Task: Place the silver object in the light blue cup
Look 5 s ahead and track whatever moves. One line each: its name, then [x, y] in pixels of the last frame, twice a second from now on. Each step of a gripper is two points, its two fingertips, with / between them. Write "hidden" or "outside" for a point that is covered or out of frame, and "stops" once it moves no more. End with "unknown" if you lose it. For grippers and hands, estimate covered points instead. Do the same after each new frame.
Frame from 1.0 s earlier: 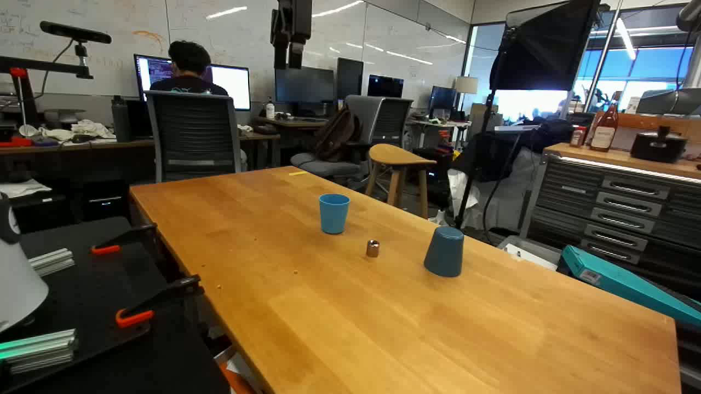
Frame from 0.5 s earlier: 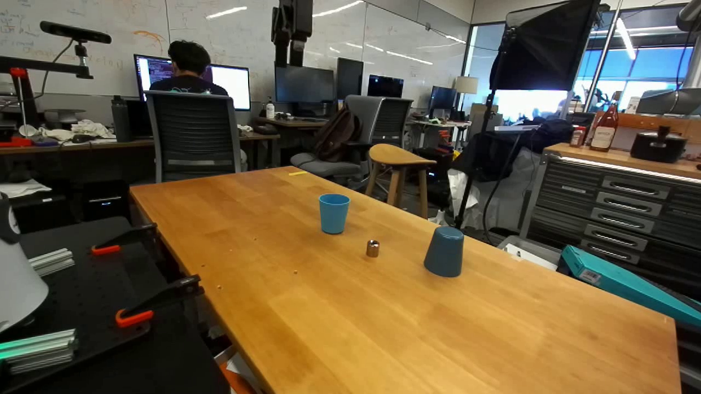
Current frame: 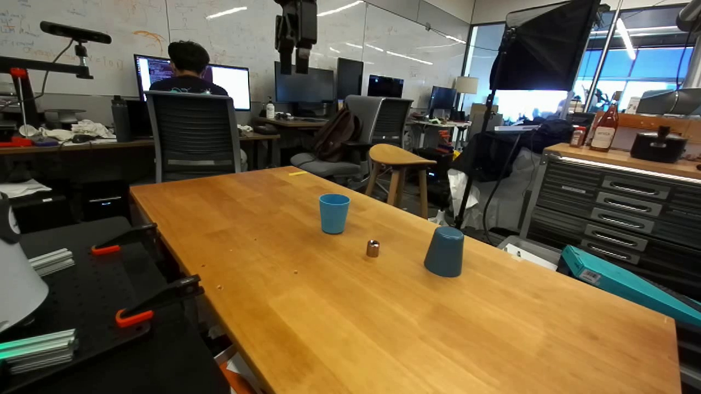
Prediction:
small silver metal cylinder: [372, 248] [372, 248] [372, 248] [372, 248] [372, 248] [372, 248] [372, 248] [370, 243] [357, 215] [345, 188] [336, 178]
gripper: [303, 74]/[287, 76] [362, 147]/[344, 141] [390, 220]/[373, 206] [387, 242]/[373, 225] [375, 241]/[363, 225] [375, 247]/[364, 230] [375, 256]/[366, 240] [372, 256]/[369, 250] [366, 235]/[362, 229] [346, 190]/[341, 185] [336, 186]/[332, 181]

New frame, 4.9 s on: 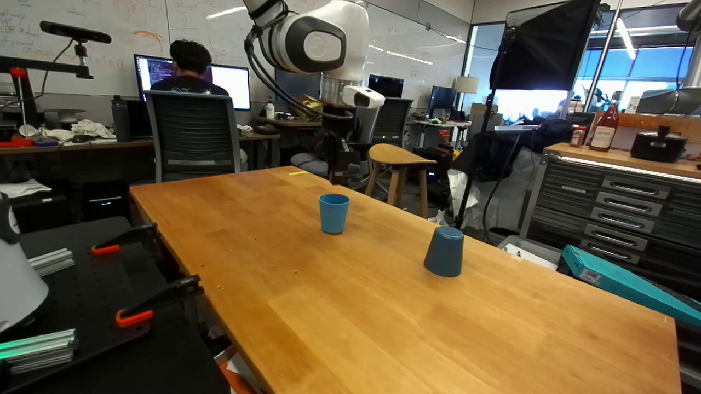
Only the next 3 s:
gripper: [336, 185]/[332, 180] [337, 196]/[333, 191] [334, 210]/[330, 204] [329, 217]/[325, 212] [335, 219]/[331, 213] [339, 218]/[334, 211] [337, 208]/[337, 207]

